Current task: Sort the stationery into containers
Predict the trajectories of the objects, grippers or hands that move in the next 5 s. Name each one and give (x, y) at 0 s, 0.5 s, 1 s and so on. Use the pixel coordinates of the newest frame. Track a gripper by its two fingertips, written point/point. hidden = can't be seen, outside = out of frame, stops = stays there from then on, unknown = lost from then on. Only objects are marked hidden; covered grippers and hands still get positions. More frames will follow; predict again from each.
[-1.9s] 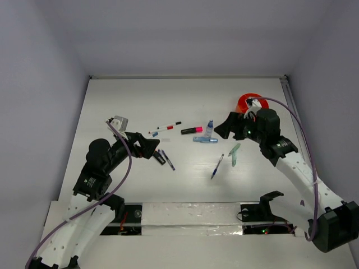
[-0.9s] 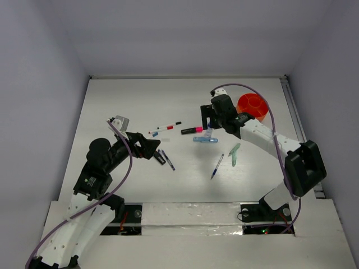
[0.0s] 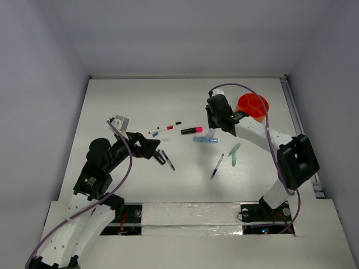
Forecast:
clear bottle with blue cap: (213, 128) (248, 98) (258, 91) (255, 97) (254, 102) stops
robot's left gripper: (143, 134)/(160, 140) (143, 134)/(160, 140) (144, 135)/(160, 140) (144, 135)/(161, 140) (144, 135)/(161, 141) (143, 135)/(160, 140) (136, 133)/(154, 136) stops
robot's right gripper: (211, 121)/(215, 120) (249, 91)/(254, 91) (262, 83)/(266, 85) (257, 89)/(262, 90) (255, 93)/(262, 94) (244, 88)/(260, 92) (210, 107)/(214, 107) (193, 129)/(206, 128) (188, 131)/(200, 131) (188, 125)/(199, 125) (189, 125)/(197, 124)

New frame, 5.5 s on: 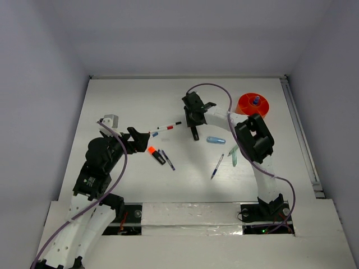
black highlighter with pink cap: (194, 131) (234, 99) (262, 103) hidden hidden hidden hidden hidden hidden (263, 109) (263, 109)
robot's left gripper: (130, 134)/(149, 134) (129, 134)/(148, 133) (132, 135)/(150, 135) (134, 135)/(153, 137) (135, 136)/(153, 137) (135, 136)/(153, 137) (135, 136)/(153, 137) (135, 136)/(153, 137) (134, 135)/(153, 137) (119, 134)/(139, 131) (110, 133)/(130, 128)
robot's right gripper: (190, 124)/(194, 123) (218, 84)/(223, 85) (272, 91)/(277, 94) (277, 92)/(282, 95) (276, 89)/(280, 91) (274, 90)/(278, 92) (273, 91)/(277, 93) (269, 91)/(277, 95) (223, 85)/(232, 86) (157, 142)/(164, 136) (149, 151)/(156, 144)

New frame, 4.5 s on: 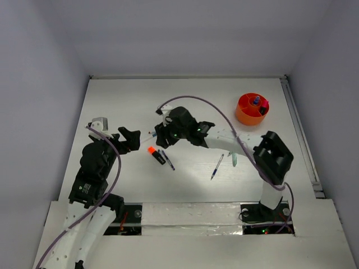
black highlighter with orange cap: (156, 155) (157, 155) (157, 155) (159, 146) (183, 125) (237, 114) (267, 107) hidden hidden hidden hidden
dark blue pen: (168, 160) (168, 160) (168, 160) (174, 158) (181, 155) (186, 153) stops
robot's left gripper: (119, 134)/(139, 131) (110, 133)/(130, 128) (111, 133)/(131, 128) (111, 133)/(131, 128) (114, 133)/(134, 129) (120, 134)/(139, 132) (122, 134)/(142, 134) (122, 134)/(142, 134) (123, 134)/(142, 134) (124, 134)/(143, 133) (131, 134)/(149, 133)
robot's right gripper: (156, 142)/(163, 137) (149, 151)/(156, 144) (149, 151)/(156, 144) (147, 148)/(151, 145) (196, 87)/(201, 87) (291, 75)/(295, 79) (283, 85)/(287, 88) (275, 87)/(280, 89) (269, 92)/(273, 93) (268, 91)/(276, 95) (254, 88)/(263, 92)

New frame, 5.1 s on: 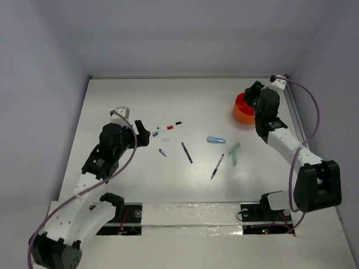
white marker with blue cap: (147, 139) (147, 139) (147, 139) (147, 140) (156, 142) (176, 142) (185, 139) (194, 135) (214, 118) (245, 102) hidden
robot's left gripper: (133, 134)/(149, 133) (138, 139)/(150, 139) (139, 141)/(149, 142) (145, 142)/(146, 142) (152, 144)/(154, 144) (174, 145)/(176, 145) (186, 142)/(187, 143) (186, 143)/(190, 145) (178, 143)/(189, 150) (170, 148)/(183, 154) (170, 150)/(182, 156)
robot's right gripper: (246, 89)/(255, 93) (224, 108)/(231, 109) (221, 110)/(228, 111) (221, 110)/(228, 111) (210, 116)/(219, 116) (188, 131)/(194, 127) (181, 136)/(185, 133) (182, 134)/(183, 133) (219, 106)/(221, 106) (256, 95)/(258, 96) (255, 96)/(257, 97)

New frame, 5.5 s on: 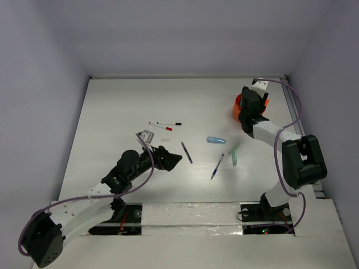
white marker with black cap: (169, 123) (169, 123) hidden hidden hidden hidden (169, 120) (168, 114) (168, 109) stops
robot's left gripper: (168, 151)/(181, 156) (168, 138)/(183, 140) (165, 126)/(182, 130) (162, 122)/(176, 132) (163, 115)/(175, 124) (161, 116)/(171, 125) (163, 117)/(168, 121) (163, 115)/(164, 115) (166, 113)/(166, 113) (161, 114)/(167, 117) (166, 112)/(169, 114)
robot's right gripper: (249, 97)/(260, 100) (243, 92)/(263, 97) (231, 114)/(239, 116) (232, 114)/(241, 115) (231, 115)/(240, 116) (231, 114)/(239, 116) (231, 115)/(239, 116) (228, 116)/(237, 118) (219, 121)/(231, 123) stops

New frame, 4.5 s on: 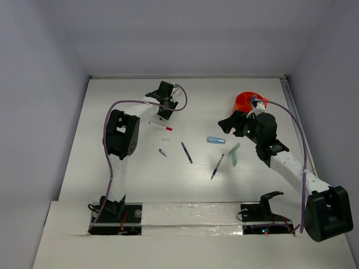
white marker with black cap: (168, 109) (168, 108) (167, 108) (167, 112) (181, 106) (204, 124) (217, 125) (221, 129) (225, 129) (238, 121) (251, 113)
robot's left gripper: (161, 114)/(167, 117) (166, 112)/(169, 114) (168, 113)/(169, 113) (166, 116)/(168, 117) (184, 105)/(185, 106) (203, 125)/(204, 126) (216, 126)/(217, 127) (220, 133)/(221, 134) (222, 134)/(223, 134) (214, 138)/(221, 146) (192, 134)/(206, 145)
robot's right gripper: (218, 122)/(230, 123) (218, 122)/(230, 123) (219, 120)/(231, 122) (218, 121)/(230, 122) (213, 122)/(224, 122) (214, 120)/(225, 121) (214, 121)/(224, 122) (218, 121)/(227, 122) (220, 122)/(221, 122) (230, 117)/(232, 117) (256, 101)/(258, 102)

